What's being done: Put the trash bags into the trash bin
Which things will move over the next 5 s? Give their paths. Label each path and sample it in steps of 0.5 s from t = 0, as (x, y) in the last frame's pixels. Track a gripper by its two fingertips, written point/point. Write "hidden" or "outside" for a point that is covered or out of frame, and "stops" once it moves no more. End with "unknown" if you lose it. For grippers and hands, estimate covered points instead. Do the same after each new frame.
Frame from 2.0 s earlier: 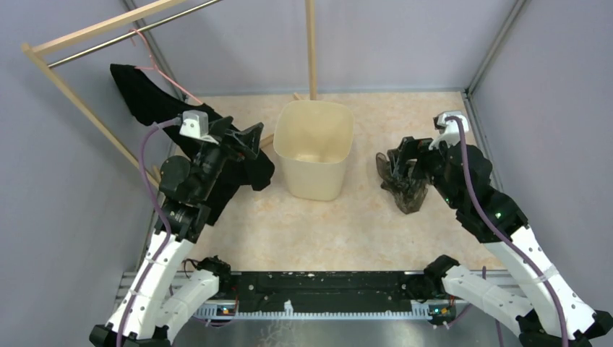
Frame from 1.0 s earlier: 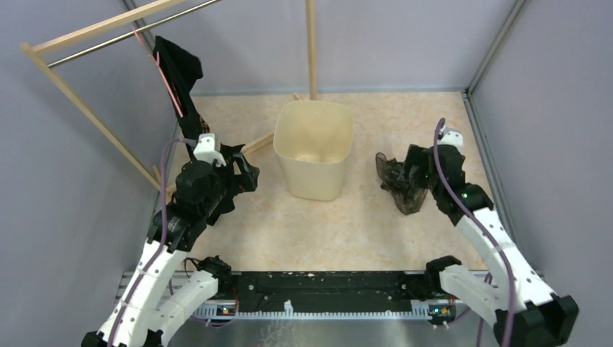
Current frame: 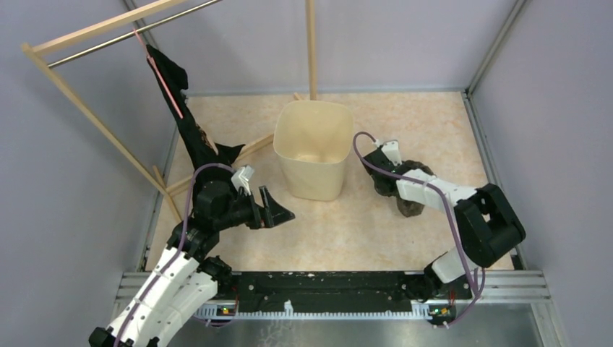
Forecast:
dark translucent trash bag: (406, 186) (358, 195) (348, 231) (344, 230) (335, 222) (342, 217) (361, 217) (374, 214) (373, 213) (355, 215) (318, 219)
robot's left gripper: (278, 215)/(294, 214) (296, 223)/(310, 225) (317, 236)/(338, 241) (321, 226)/(324, 226) (300, 210)/(300, 210) (296, 210)/(312, 210) (319, 206)/(336, 213) (348, 217)/(372, 230) (353, 228)/(376, 241) (339, 224)/(339, 224) (284, 225)/(284, 225)
robot's right gripper: (398, 186)/(398, 186) (356, 206)/(356, 206) (345, 236)/(345, 236) (345, 238)/(345, 238) (357, 219)/(357, 219) (355, 218)/(355, 218) (361, 206)/(361, 206) (364, 204)/(364, 204) (363, 202)/(363, 202) (355, 205)/(355, 206) (352, 212)/(368, 210)

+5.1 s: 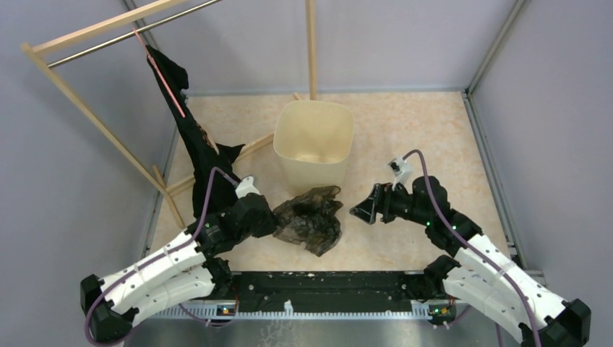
dark translucent trash bag: (310, 220) (310, 220) (311, 219) (317, 208) (329, 189) (326, 199) (314, 226) (310, 229) (314, 227) (326, 222) (337, 217)
cream plastic trash bin: (313, 149) (313, 149) (313, 149) (315, 142) (316, 131) stops
robot's left gripper: (280, 221)/(280, 221) (280, 222)/(280, 222) (282, 221)/(282, 221) (289, 208)/(289, 208) (301, 178)/(301, 178) (286, 193)/(286, 193) (277, 222)/(277, 222) (275, 219)/(275, 219) (277, 218)/(277, 218) (283, 211)/(305, 208) (302, 238)/(322, 233)
robot's right gripper: (351, 209)/(365, 206) (344, 225)/(349, 224) (332, 222)/(336, 223) (341, 205)/(341, 205) (362, 182)/(362, 182) (368, 186)/(368, 186) (352, 211)/(360, 210) (334, 208)/(340, 202) (326, 198)/(331, 192) (347, 195)/(347, 195) (361, 202)/(361, 202)

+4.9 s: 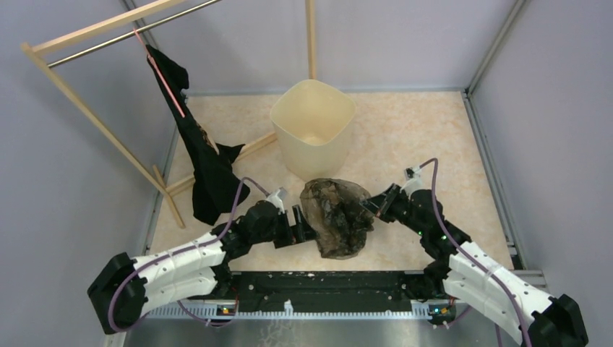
dark translucent trash bag: (337, 217) (342, 217) (366, 210) (389, 184) (416, 134) (421, 153) (413, 157) (436, 165) (397, 212) (435, 99) (397, 192)
robot's left gripper: (300, 240)/(319, 235) (309, 225)/(319, 222) (339, 214)/(339, 214) (397, 165)/(397, 165) (364, 148)/(364, 148) (395, 130)/(395, 130) (357, 203)/(357, 203) (360, 130)/(360, 130) (362, 177)/(362, 177) (356, 145)/(356, 145) (367, 177)/(367, 177)
robot's right gripper: (360, 201)/(360, 201) (364, 205)/(364, 205) (396, 195)/(396, 195) (448, 156)/(448, 156) (437, 158)/(437, 158) (489, 108)/(489, 108) (424, 192)/(424, 192) (508, 147)/(508, 147) (427, 173)/(427, 173) (478, 156)/(478, 156) (428, 164)/(428, 164)

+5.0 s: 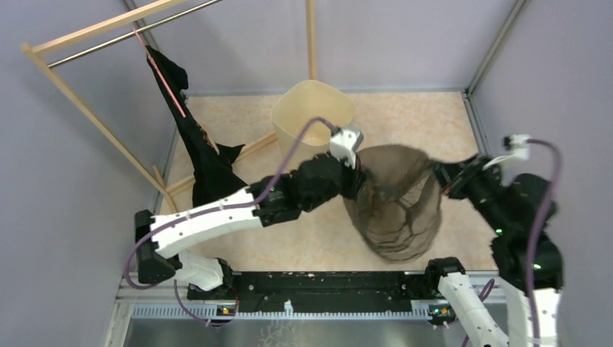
dark translucent trash bag: (394, 199) (439, 109) (386, 187) (412, 127) (390, 188) (398, 169) (377, 195) (367, 194) (366, 188) (371, 194) (379, 190)
robot's left gripper: (368, 174)/(368, 174) (352, 165)/(352, 165) (346, 172)/(346, 172) (342, 190)/(342, 190) (327, 172)/(327, 172) (327, 220)/(327, 220) (319, 165)/(319, 165) (338, 191)/(338, 191) (369, 187)/(369, 187) (399, 172)/(399, 172) (409, 171)/(409, 171)
robot's right gripper: (430, 161)/(430, 161) (435, 162)/(435, 162) (439, 147)/(439, 147) (417, 171)/(417, 171) (457, 142)/(457, 142) (396, 204)/(396, 204) (426, 156)/(426, 156) (396, 183)/(396, 183) (387, 180)/(387, 180) (387, 182)/(390, 181) (388, 182)/(395, 180)

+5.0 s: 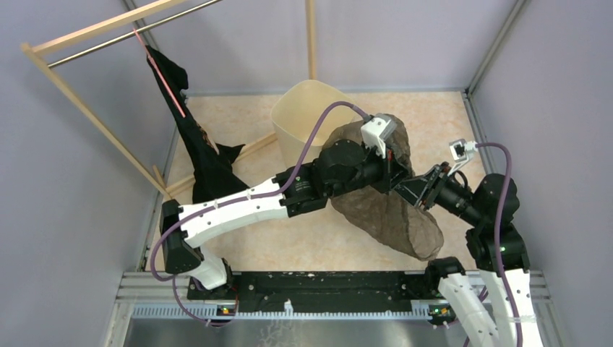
dark translucent trash bag: (379, 190) (391, 189) (420, 184) (428, 187) (409, 191) (414, 186) (423, 162) (393, 132) (357, 132) (347, 157) (348, 155)
cream plastic trash bin: (313, 130) (313, 130) (313, 130) (314, 130) (319, 137) (332, 158) (335, 165) stops
robot's left gripper: (411, 171)/(411, 171) (380, 168)/(400, 178) (304, 151)/(336, 157) (328, 125)/(351, 134) (342, 143)/(344, 144) (368, 173)/(368, 173) (350, 160)/(379, 177) (298, 166)/(326, 179) (288, 171)/(314, 182) (304, 141)/(337, 148) (265, 90)/(299, 88)
robot's right gripper: (389, 182)/(394, 180) (414, 176)/(414, 176) (434, 171)/(434, 171) (427, 174)/(427, 174) (423, 173)/(423, 173) (429, 164)/(429, 164) (430, 142)/(430, 142) (399, 87)/(399, 87) (362, 100)/(362, 100) (361, 150)/(361, 150) (363, 152)/(363, 152)

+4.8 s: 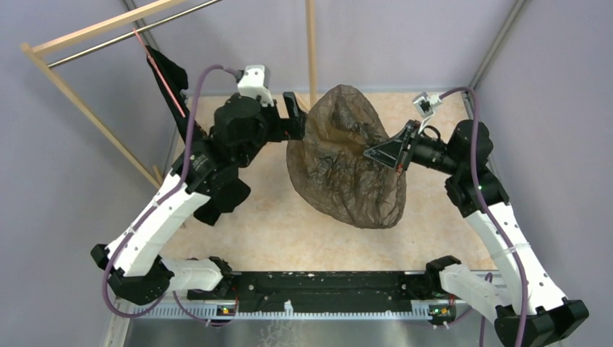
dark translucent trash bag: (347, 160) (351, 145) (357, 140) (354, 131) (352, 127) (347, 127) (342, 126) (336, 125) (337, 129) (336, 129) (330, 127)
robot's left gripper: (273, 113)/(306, 113) (293, 65)/(324, 60) (323, 117)/(338, 119) (311, 115)/(331, 120) (265, 103)/(294, 103) (315, 112)/(324, 142) (337, 140)/(354, 162) (319, 136)/(330, 142) (295, 119)/(326, 139) (353, 153)/(371, 179) (326, 139)/(345, 147)
robot's right gripper: (364, 151)/(364, 151) (365, 129)/(365, 129) (364, 92)/(364, 92) (348, 87)/(348, 87) (350, 83)/(350, 83) (350, 83)/(350, 83) (347, 88)/(347, 88) (341, 96)/(341, 96) (340, 100)/(340, 100) (335, 102)/(335, 102) (333, 108)/(333, 108)

